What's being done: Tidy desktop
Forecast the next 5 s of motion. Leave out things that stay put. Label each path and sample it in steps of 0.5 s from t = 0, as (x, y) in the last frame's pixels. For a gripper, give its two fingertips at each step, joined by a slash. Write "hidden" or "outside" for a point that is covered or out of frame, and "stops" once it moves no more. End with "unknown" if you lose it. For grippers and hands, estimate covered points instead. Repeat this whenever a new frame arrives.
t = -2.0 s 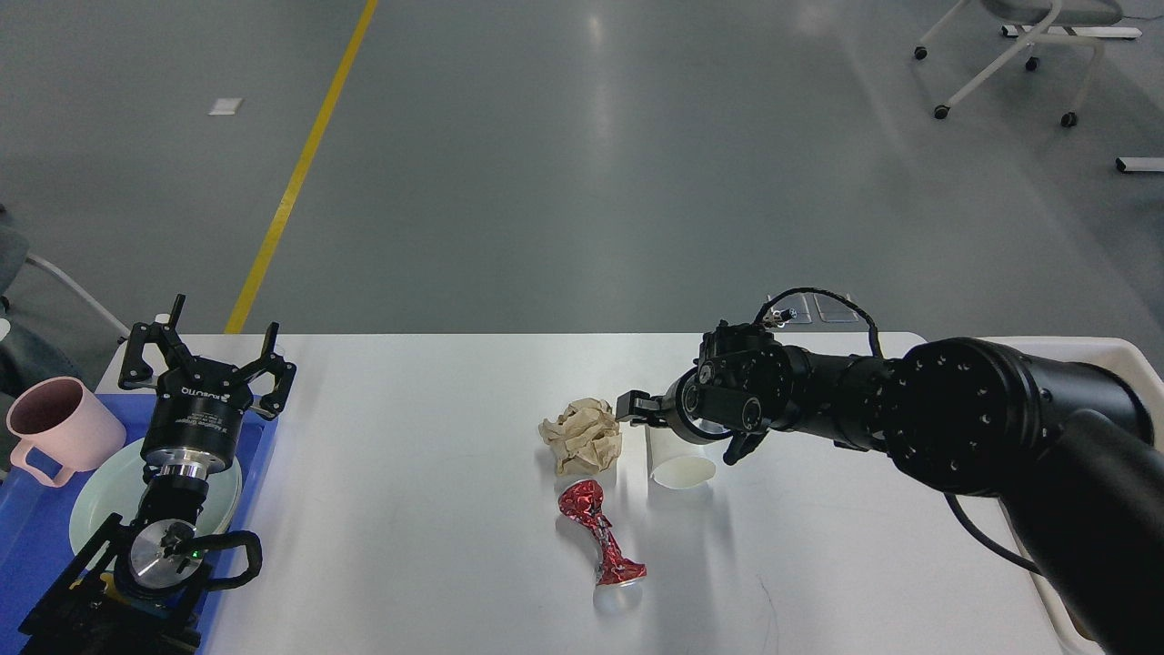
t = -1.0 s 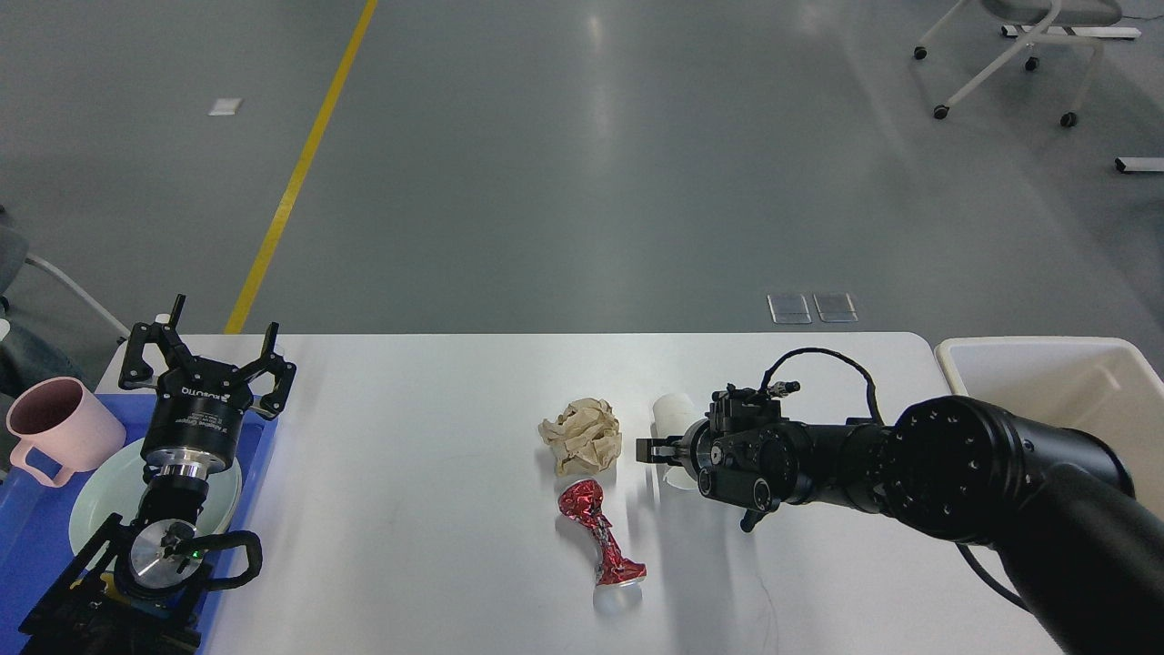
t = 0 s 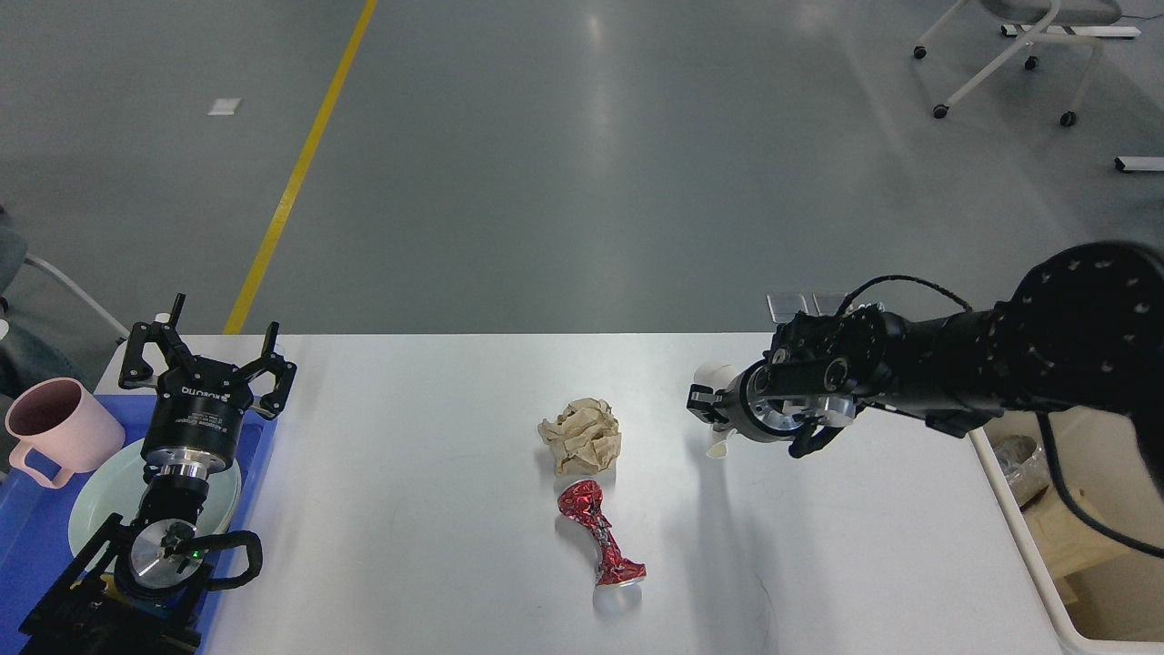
white paper cup: (718, 409) (793, 371) (894, 367) (1105, 422) (1138, 488) (1120, 530) hidden hidden hidden hidden (1084, 617)
robot's right gripper: (721, 424)/(721, 424) (807, 390)/(807, 390) (894, 379)/(894, 379) (1124, 435)/(1124, 435) (1141, 500)/(1141, 500) (1118, 555)/(1118, 555) (1077, 524)/(1155, 575) (1085, 524)/(1162, 576) (1065, 485)/(1143, 532) (1001, 391)/(1094, 405) (890, 307)/(1002, 303)

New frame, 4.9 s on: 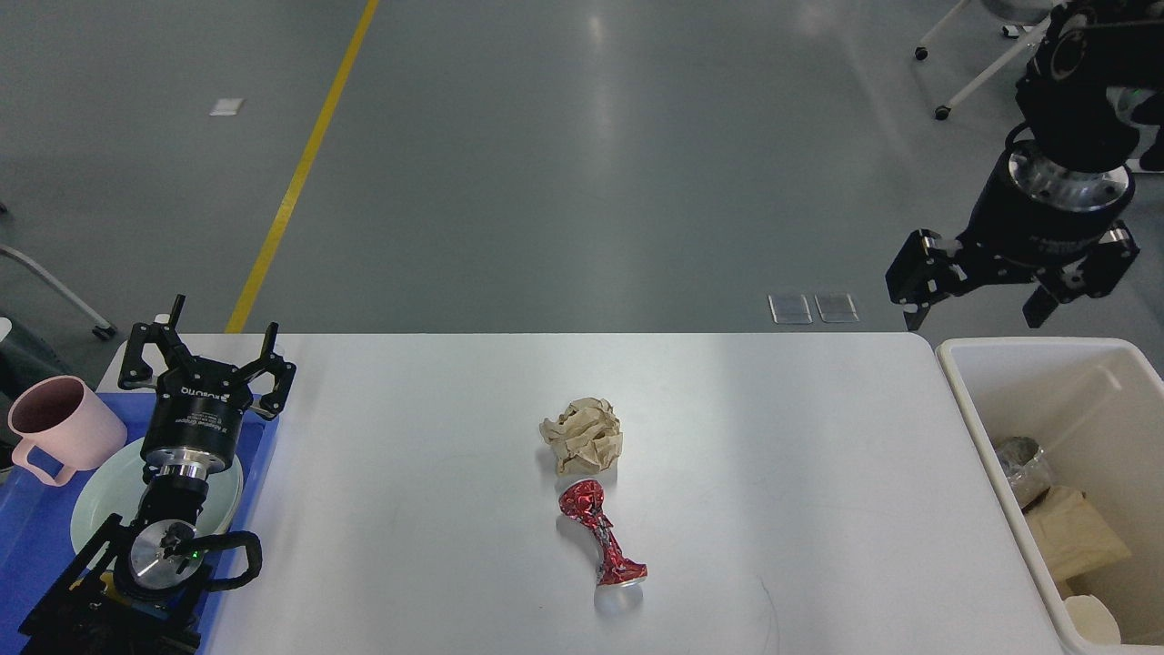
crushed red can: (600, 535) (600, 535) (600, 535) (600, 535) (600, 535) (600, 535) (600, 535) (605, 539) (609, 522) (725, 431) (886, 391)
robot's right gripper: (903, 318)/(1013, 314) (833, 355)/(959, 344) (760, 346)/(871, 342) (608, 488)/(685, 458) (575, 530)/(643, 505) (591, 542)/(655, 528) (600, 548)/(623, 545) (607, 560)/(607, 560) (602, 547)/(602, 547) (722, 451)/(722, 451) (856, 421)/(856, 421)

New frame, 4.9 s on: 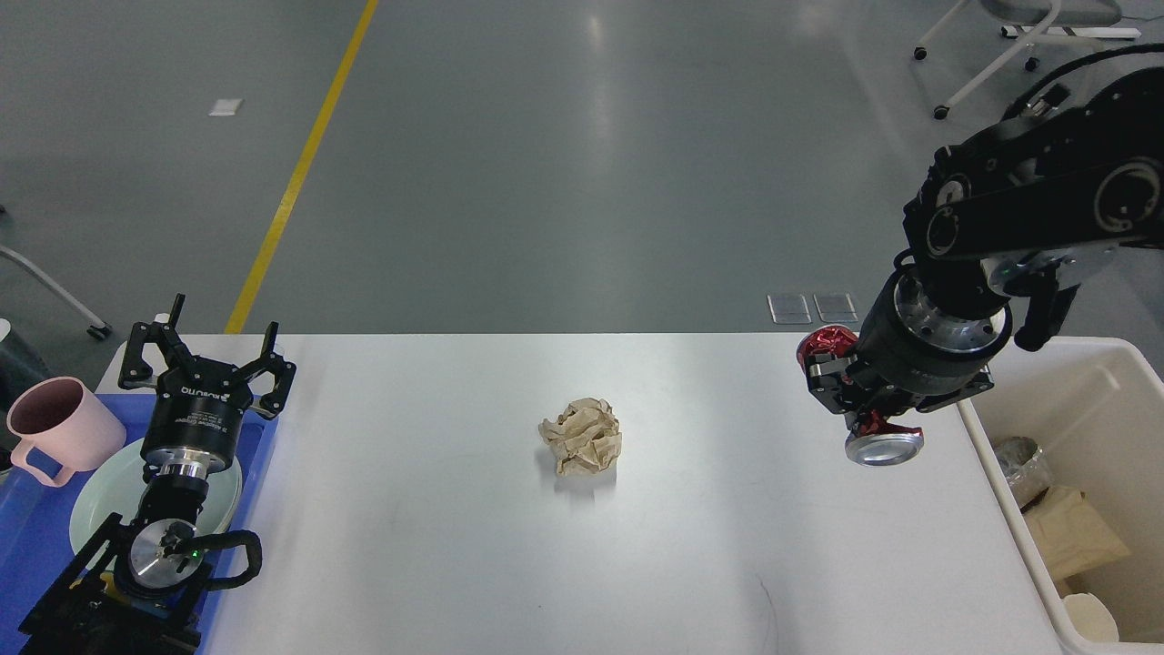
white paper cup: (1084, 617) (1084, 617) (1084, 617) (1082, 615) (1075, 608) (1065, 591) (1057, 575) stops
crushed red can: (857, 395) (981, 380) (1140, 452) (1140, 505) (1134, 549) hidden hidden hidden hidden hidden hidden
robot's right gripper: (850, 418)/(850, 418) (983, 401)/(983, 401) (1135, 452)/(1135, 452) (1135, 522)/(1135, 522) (1113, 570)/(1113, 570) (1101, 506)/outside (1076, 468)/(1154, 515) (937, 364)/(1022, 382) (823, 350)/(924, 350) (829, 350)/(948, 343) (809, 327)/(925, 321)

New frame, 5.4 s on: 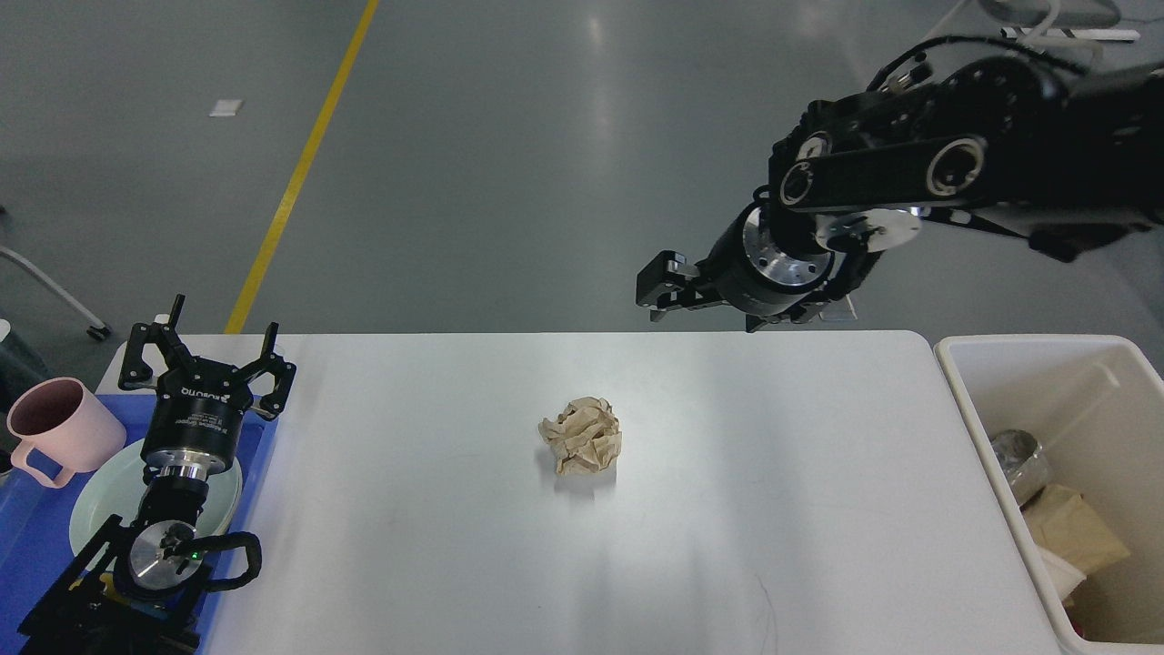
crumpled brown paper ball: (582, 437) (582, 437) (582, 437) (582, 437) (582, 437) (582, 437) (584, 429) (586, 416) (589, 403) (648, 388) (772, 388)
robot's right gripper: (664, 309)/(753, 319) (585, 401)/(653, 423) (571, 407)/(632, 441) (569, 422)/(622, 465) (587, 417)/(627, 471) (578, 406)/(614, 462) (591, 434)/(594, 438) (599, 441)/(599, 441) (599, 415)/(599, 415) (665, 386)/(665, 386) (798, 364)/(798, 364)

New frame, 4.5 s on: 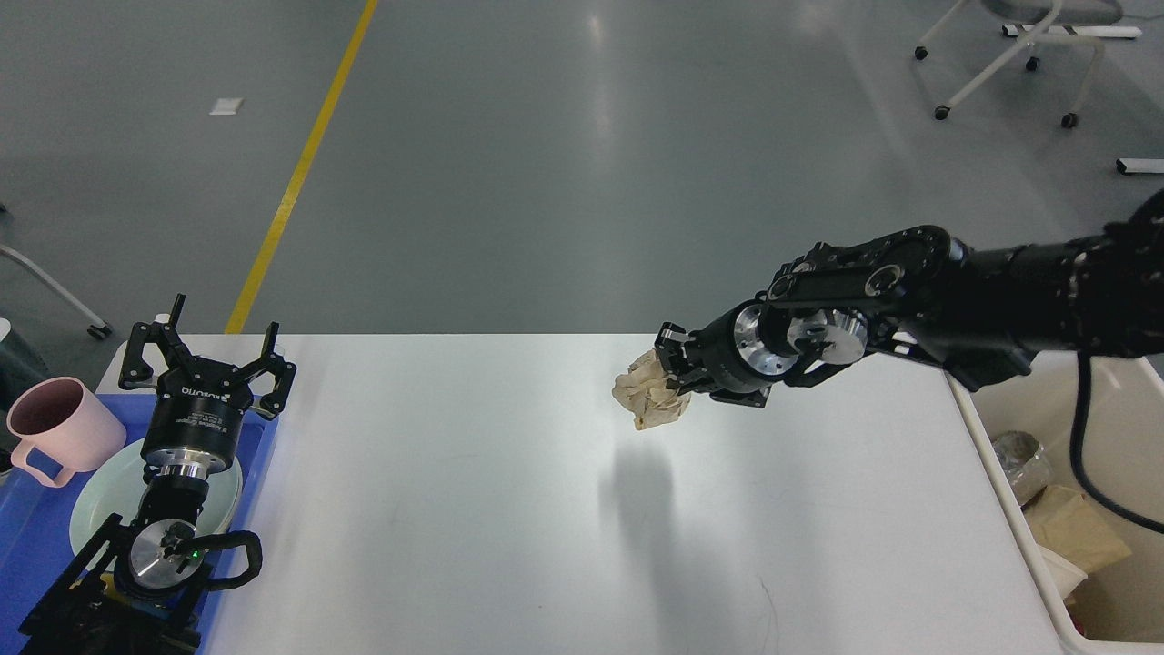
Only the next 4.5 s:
crumpled brown paper ball: (653, 388) (780, 388) (914, 389) (1082, 451) (1144, 518) (1128, 548) hidden hidden hidden (1080, 619)
robot's right gripper: (673, 384)/(673, 384) (808, 363)/(808, 363) (923, 365)/(923, 365) outside outside (1133, 571)/(1133, 571) (1111, 528)/outside (1115, 518)/outside (1116, 435)/(1159, 504) (996, 262)/(975, 330)

